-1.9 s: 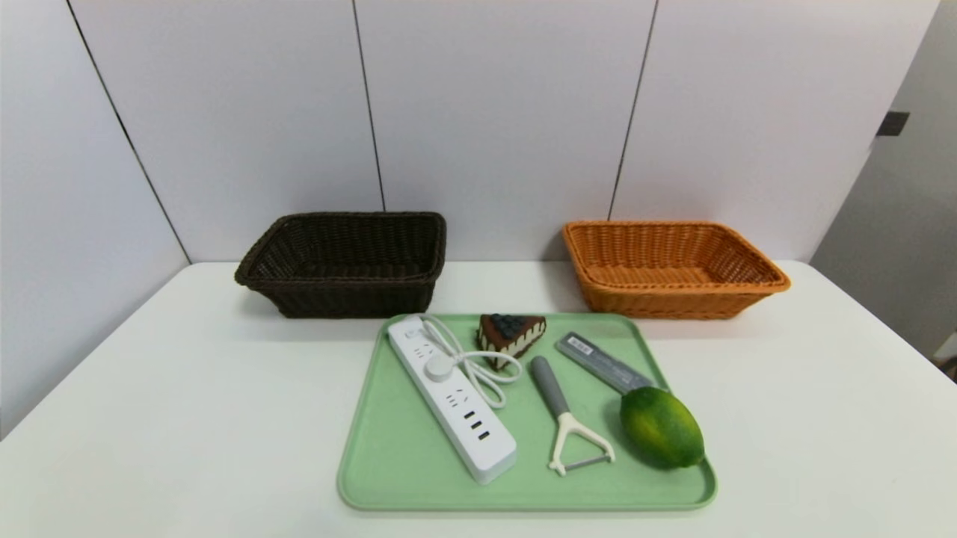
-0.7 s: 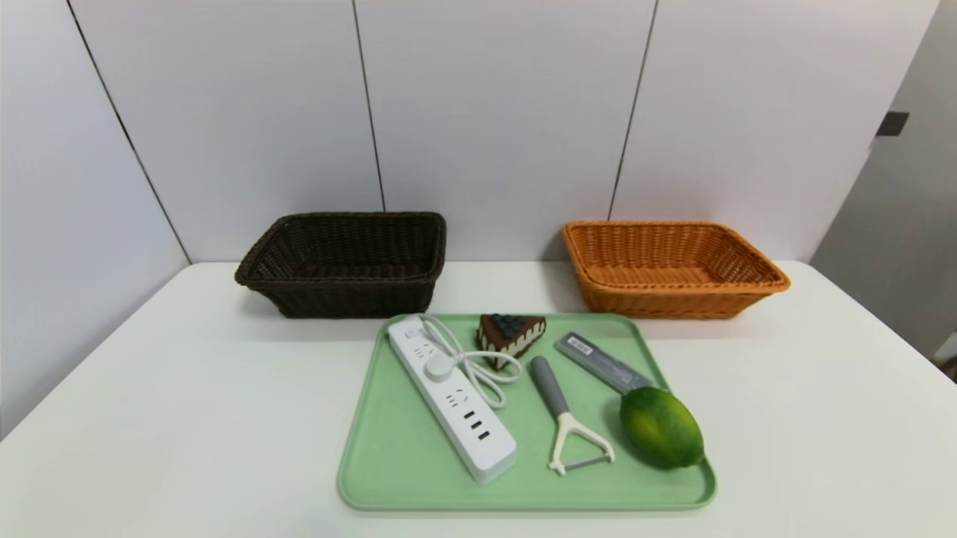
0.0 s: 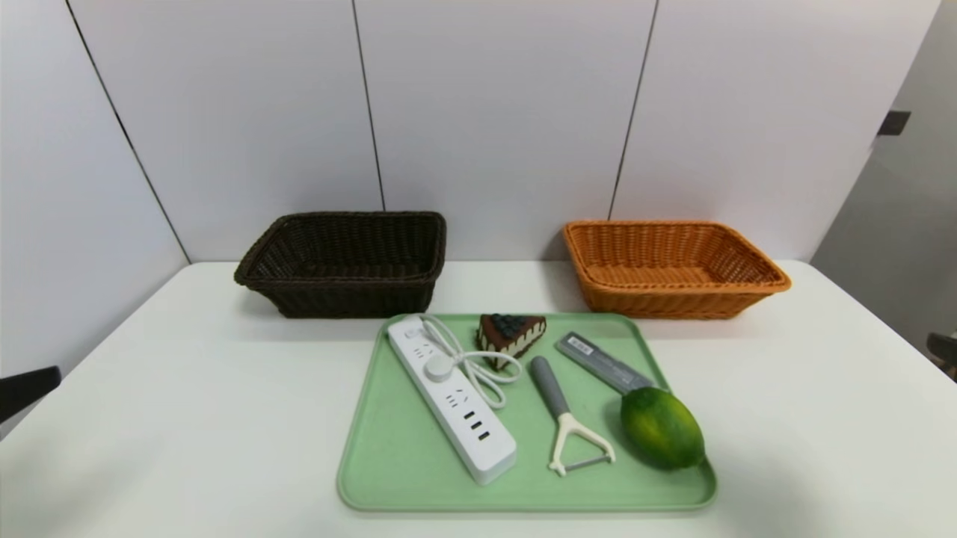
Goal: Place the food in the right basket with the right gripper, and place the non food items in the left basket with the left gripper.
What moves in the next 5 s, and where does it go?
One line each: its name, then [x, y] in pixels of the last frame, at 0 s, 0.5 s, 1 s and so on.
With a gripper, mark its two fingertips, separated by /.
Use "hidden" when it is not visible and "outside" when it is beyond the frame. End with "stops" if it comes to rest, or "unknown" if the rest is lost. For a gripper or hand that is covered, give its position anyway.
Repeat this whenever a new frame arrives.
robot's left gripper: outside/[44, 372] [75, 338]/[178, 319] [184, 309]/[285, 303] [317, 291]/[411, 302] [420, 290]/[509, 311] [453, 328]/[538, 355] [448, 348]/[530, 381] [463, 341]/[540, 380] [465, 340]/[536, 377] [451, 330]/[519, 362] [451, 336]/[517, 368]
robot's right gripper: [937, 348]/outside [886, 328]/outside [818, 291]/[889, 278] [791, 299]/[857, 284] [787, 309]/[853, 294] [780, 323]/[846, 309] [775, 330]/[841, 315] [774, 337]/[840, 323] [786, 342]/[854, 331] [790, 354]/[858, 342] [790, 356]/[856, 343]

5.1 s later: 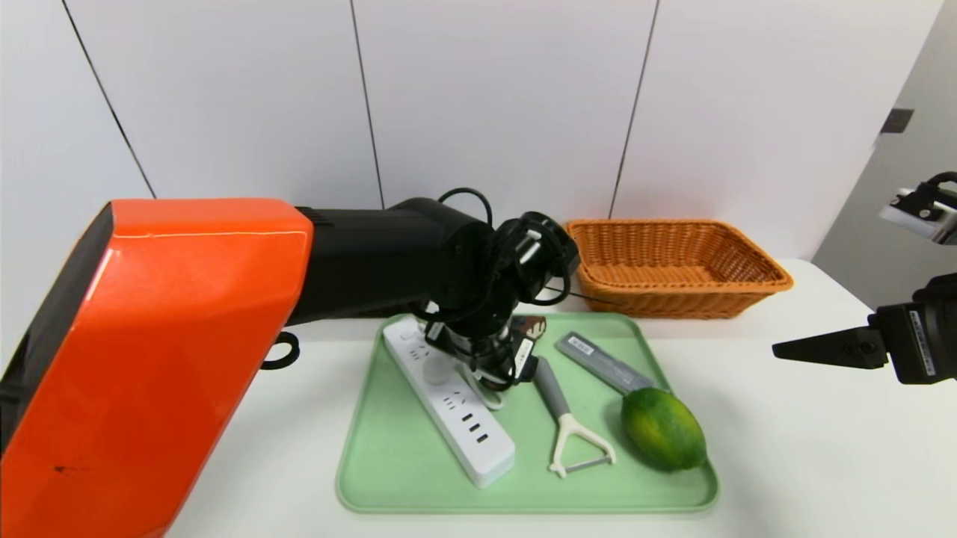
white power strip with cord: [449, 398] [447, 399] [447, 399] [446, 400] [446, 400] [449, 404] [455, 410] [455, 411] [451, 408] [445, 399] [421, 324]
robot's left gripper: [451, 339]/[517, 371] [448, 344]/[512, 375] [447, 341]/[512, 373] [447, 345]/[512, 376] [448, 351]/[512, 382] [451, 352]/[508, 381] [464, 363]/[489, 375] [467, 365]/[478, 371] [455, 351]/[466, 356] [443, 325]/[453, 330] [410, 267]/[423, 271]

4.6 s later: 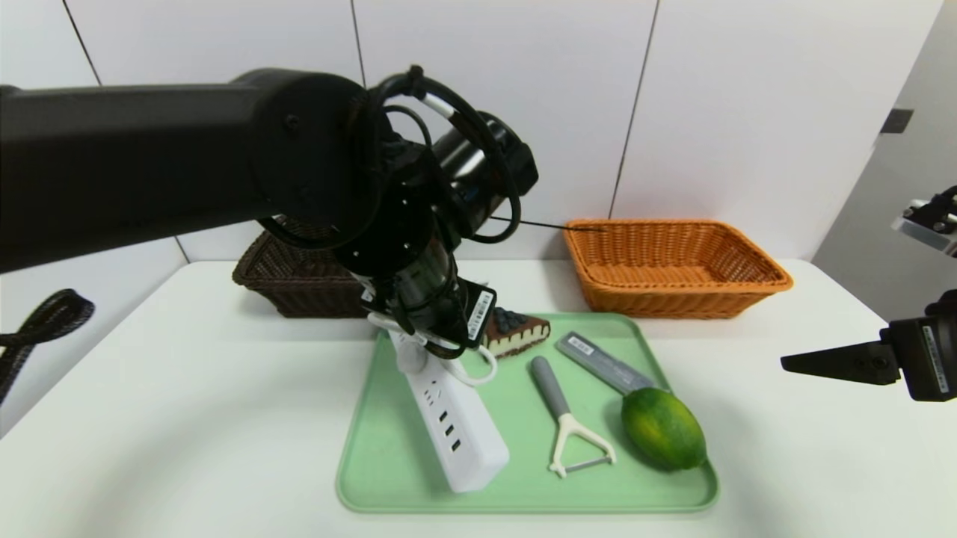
white power strip with cord: [444, 398] [415, 306] [387, 214] [369, 191] [357, 212] [359, 224] [354, 236] [341, 269] stops
robot's left gripper: [439, 318]/[450, 323] [394, 252]/[407, 255] [343, 140]/[355, 139] [324, 127]/[333, 124] [323, 177]/[331, 174] [329, 193]/[336, 190] [323, 198]/[343, 190] [308, 197]/[353, 178] [329, 197]/[390, 175] [392, 232]/[474, 219] [452, 311]/[548, 305]

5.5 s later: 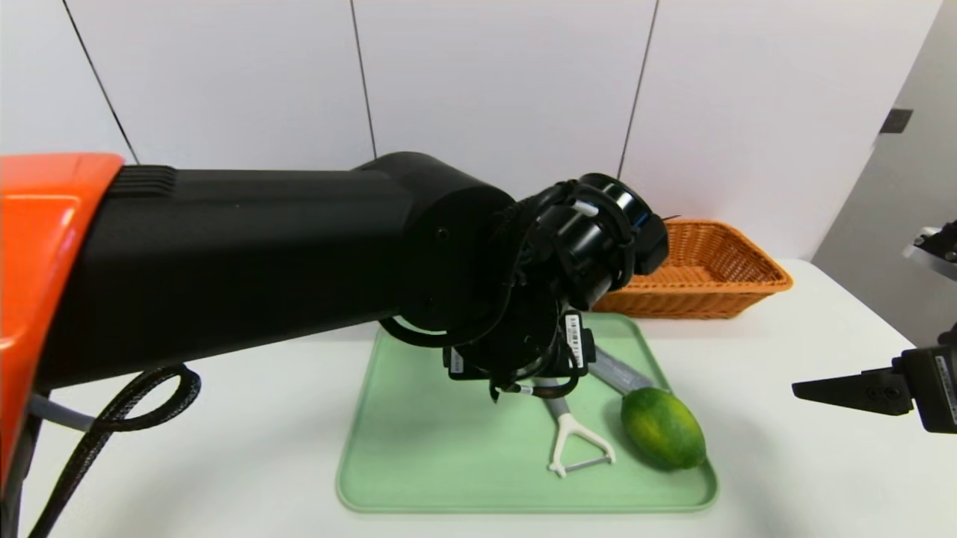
robot's left gripper: [477, 354]/[568, 352] [478, 331]/[564, 356] [486, 319]/[572, 347] [505, 343]/[589, 366] [503, 363]/[584, 383] [505, 324]/[579, 377] [558, 311]/[595, 395] [581, 340]/[576, 427] [574, 357]/[565, 438] [570, 370]/[548, 456] [553, 355]/[522, 435]
robot's right gripper: [811, 396]/[879, 382] [811, 396]/[880, 383] [816, 396]/[885, 384] [815, 402]/[885, 390] [811, 399]/[880, 387] [811, 405]/[880, 393] [812, 409]/[881, 396] [814, 426]/[883, 413] [816, 444]/[884, 429] [814, 449]/[882, 434] [816, 456]/[884, 440]

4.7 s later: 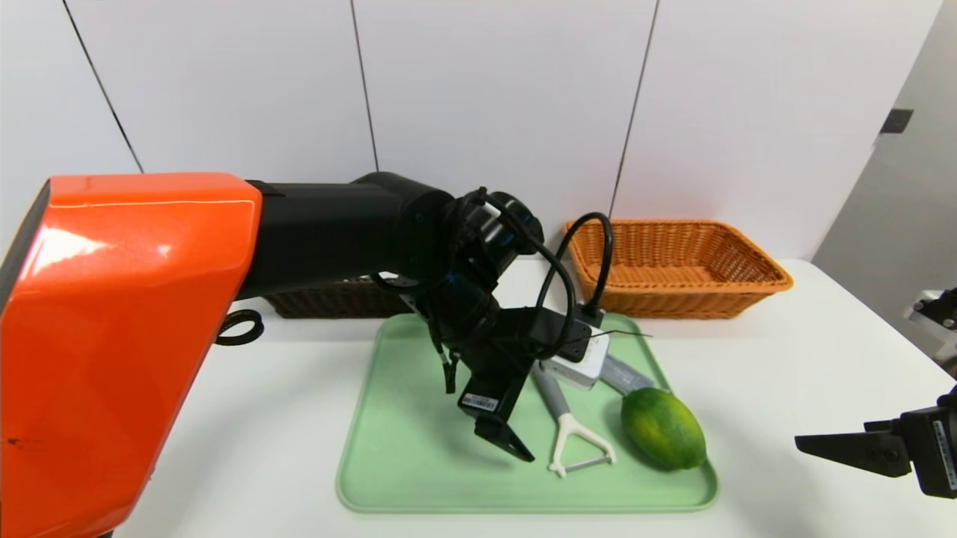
robot's left gripper: [563, 370]/[534, 455] [563, 328]/[534, 406] [587, 333]/[550, 410] [582, 335]/[537, 405] [569, 324]/[532, 398] [547, 301]/[582, 379] [526, 337]/[599, 374] [560, 367]/[576, 372] [559, 371]/[578, 376] [538, 369]/[596, 383] [515, 368]/[583, 381]
robot's right gripper: [815, 452]/[883, 436] [818, 459]/[886, 442] [824, 469]/[891, 451] [828, 473]/[895, 455] [830, 467]/[898, 451] [833, 471]/[900, 455] stops

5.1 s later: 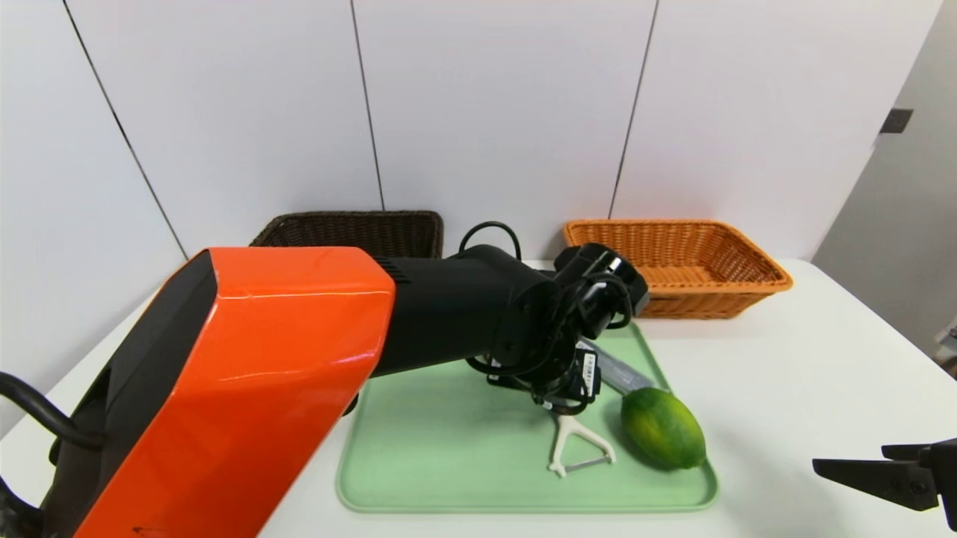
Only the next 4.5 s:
grey and white peeler: [567, 418] [566, 418] [551, 420] [536, 421] [524, 400] [446, 317] [374, 241] [349, 197] [350, 205] [363, 239]
robot's left gripper: [513, 369]/[581, 382] [519, 379]/[569, 388] [537, 384]/[549, 386] [534, 380]/[547, 382] [530, 349]/[545, 351] [457, 268]/[471, 270] [377, 178]/[386, 187] [373, 153]/[376, 164] [389, 189]/[391, 199] [393, 207]/[394, 217]

